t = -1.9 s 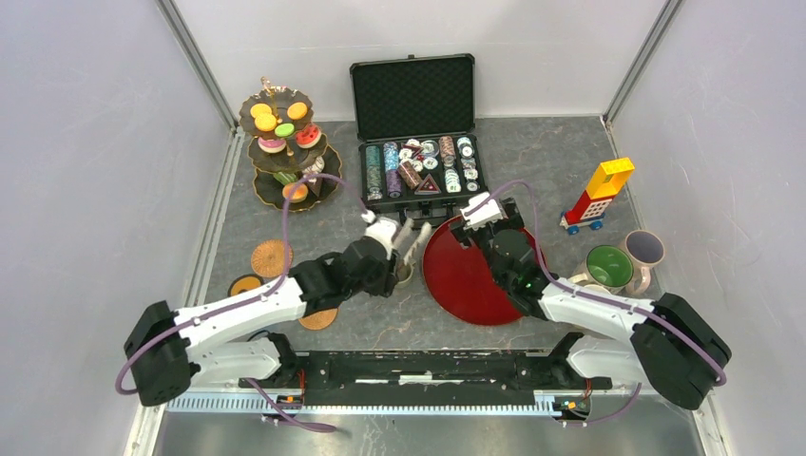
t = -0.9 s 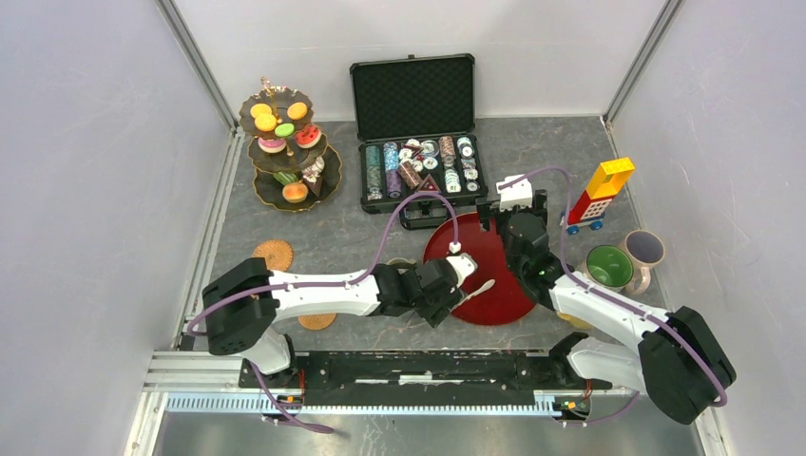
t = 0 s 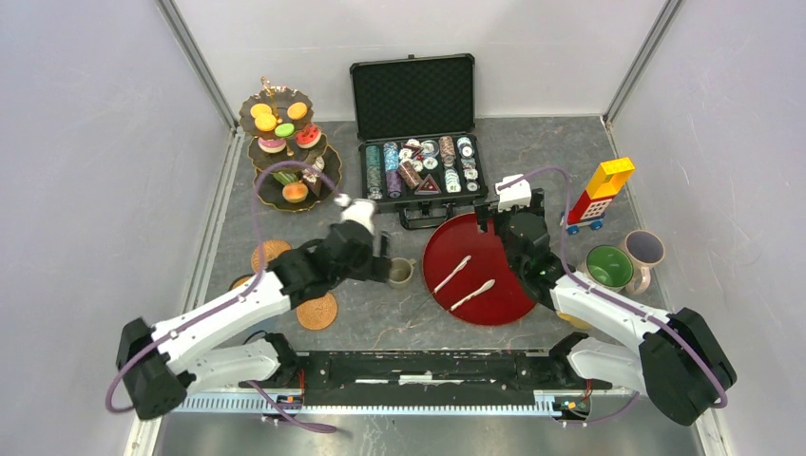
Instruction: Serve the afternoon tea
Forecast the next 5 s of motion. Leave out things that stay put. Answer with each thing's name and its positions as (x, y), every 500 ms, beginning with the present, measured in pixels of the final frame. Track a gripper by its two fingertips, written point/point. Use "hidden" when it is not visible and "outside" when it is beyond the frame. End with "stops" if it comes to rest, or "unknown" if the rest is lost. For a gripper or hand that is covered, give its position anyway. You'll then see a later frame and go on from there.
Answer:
round woven coaster: (271, 258) hidden hidden (272, 258) (308, 243) (329, 233) stops
robot's left gripper: (359, 257)/(390, 262) (291, 262)/(303, 253) (261, 251)/(261, 251) (268, 255)/(268, 255) (302, 239)/(302, 239) (329, 227)/(329, 227) (325, 231)/(332, 222) (330, 201)/(353, 186) (388, 186)/(412, 194) (385, 200)/(409, 212) (386, 202)/(410, 215)
robot's right gripper: (484, 202)/(522, 194) (481, 205)/(518, 197) (481, 207)/(518, 198) (482, 207)/(519, 198) (481, 207)/(518, 198) (481, 208)/(518, 199) (481, 208)/(517, 199) (482, 191)/(521, 181) (533, 224)/(576, 222) (591, 246)/(617, 255) (585, 257)/(595, 262)

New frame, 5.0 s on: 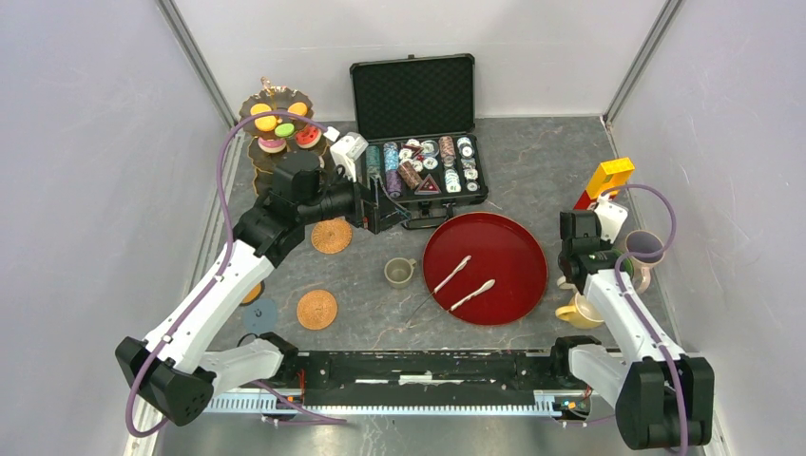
cream mug with green interior: (601, 270) (600, 268) (580, 258) (547, 244) (512, 234) (500, 233) (490, 232) (484, 234) (462, 243) (409, 206) (345, 212)
robot's left gripper: (387, 202)/(410, 215) (387, 203)/(410, 215) (391, 206)/(413, 217) (401, 211)/(420, 225) (437, 252)/(458, 287) (458, 245)/(476, 269) (468, 248)/(478, 261) (472, 251)/(475, 255) (435, 260)/(439, 264) (387, 226)/(392, 228) (326, 234)/(331, 233)
robot's right gripper: (585, 256)/(595, 261) (589, 252)/(594, 254) (589, 237)/(594, 239) (554, 206)/(558, 207) (509, 212)/(512, 213) (487, 220)/(490, 221) (485, 220)/(488, 220) (482, 221)/(485, 222) (467, 199)/(490, 202) (469, 169)/(498, 170) (449, 189)/(482, 176)

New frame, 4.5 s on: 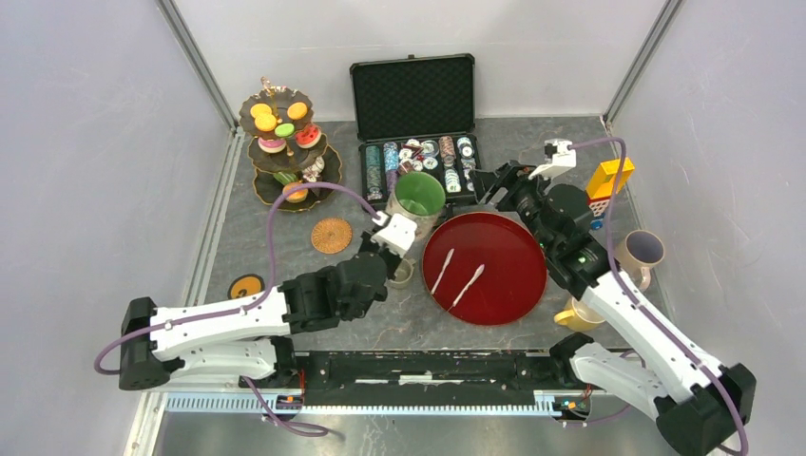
cream mug with green interior: (414, 205) (350, 211) (321, 207) (323, 211) (325, 214) (327, 218) stops
robot's left gripper: (392, 229)/(397, 231) (326, 232)/(331, 232) (320, 230)/(325, 229) (322, 241)/(326, 241) (325, 238)/(330, 237) (326, 239)/(331, 238) (326, 240)/(331, 239) (324, 240)/(331, 238) (318, 236)/(335, 231) (315, 242)/(330, 235) (329, 238)/(345, 231)
robot's right gripper: (472, 170)/(499, 172) (448, 185)/(481, 173) (462, 197)/(495, 183) (469, 197)/(500, 186) stops

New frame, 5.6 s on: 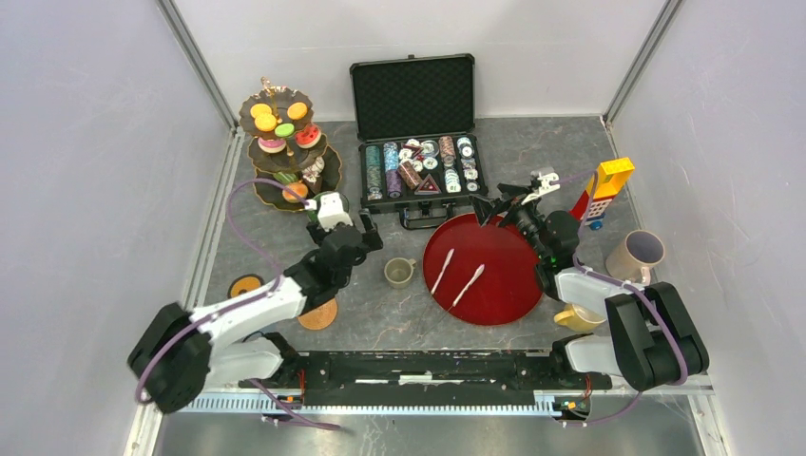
round woven coaster: (317, 310) (317, 310) (317, 310) (311, 291) (305, 271) (300, 252) (294, 248) (290, 256) (290, 256) (290, 256) hidden
robot's left gripper: (340, 231)/(373, 223) (325, 275)/(338, 270) (320, 299)/(320, 299) (312, 307)/(312, 307) (305, 277)/(305, 277) (295, 251)/(295, 251) (289, 246)/(293, 241) (273, 246)/(292, 217) (330, 218)/(350, 206) (362, 234)/(384, 247) (366, 252)/(388, 276)
robot's right gripper: (470, 195)/(498, 184) (470, 196)/(498, 186) (471, 197)/(500, 187) (471, 197)/(500, 187) (473, 197)/(501, 187) (476, 198)/(505, 189) (476, 198)/(506, 190) (471, 198)/(499, 188) (470, 220)/(503, 206) (565, 197)/(608, 201) (609, 215)/(645, 230)

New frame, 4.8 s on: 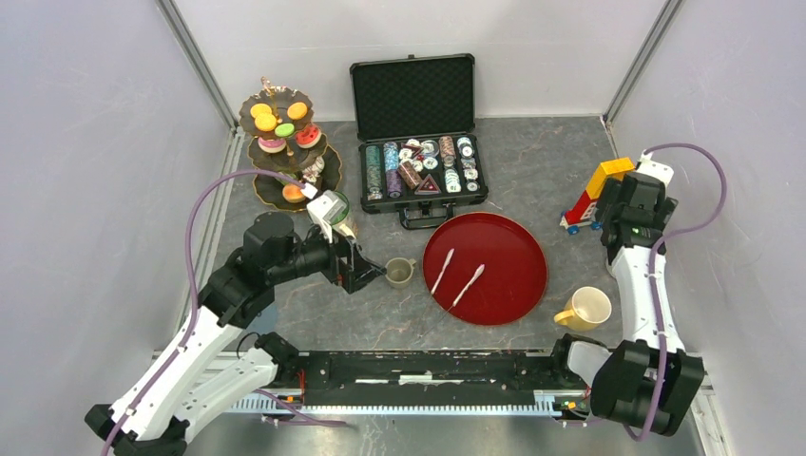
pink mug with purple interior: (636, 258) (636, 258) (632, 258) (629, 261) (651, 264) (660, 247) (564, 195) (461, 211) (438, 229) (429, 235) (428, 230)
robot's left gripper: (363, 248)/(385, 269) (368, 257)/(389, 283) (369, 259)/(389, 286) (371, 261)/(391, 287) (374, 262)/(396, 285) (373, 262)/(397, 283) (368, 256)/(394, 276) (382, 253)/(410, 275) (410, 250)/(441, 276) (419, 244)/(447, 271) (420, 247)/(425, 252)
robot's right gripper: (607, 211)/(644, 226) (607, 232)/(635, 243) (616, 240)/(626, 243) (618, 247)/(622, 248) (640, 242)/(644, 245) (668, 211)/(673, 214) (571, 165)/(575, 166) (455, 194)/(457, 195) (439, 214)/(441, 217) (434, 216)/(436, 219) (434, 206)/(435, 209)

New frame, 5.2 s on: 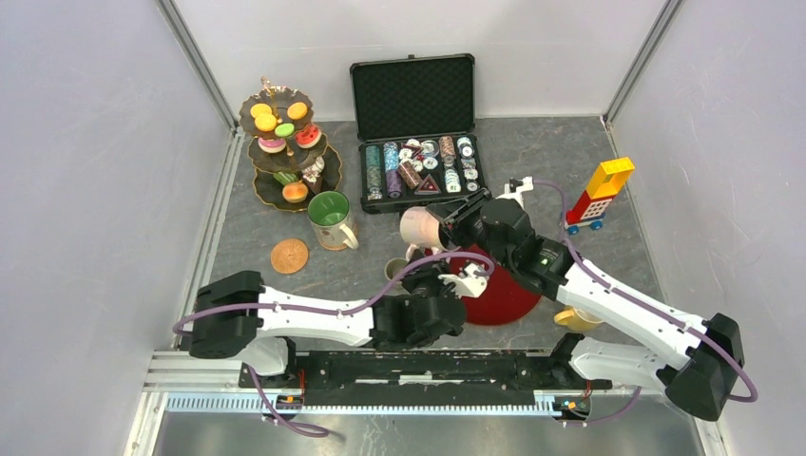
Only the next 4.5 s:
pink mug with purple interior: (427, 228) (399, 219) (336, 209) (276, 213) (275, 236) stops
robot's left gripper: (419, 249)/(423, 253) (393, 243)/(399, 247) (323, 230)/(331, 231) (277, 241)/(283, 239) (283, 253)/(289, 250) stops
robot's right gripper: (430, 204)/(434, 213) (428, 167)/(453, 177) (481, 167)/(525, 163) (463, 199)/(501, 182) stops

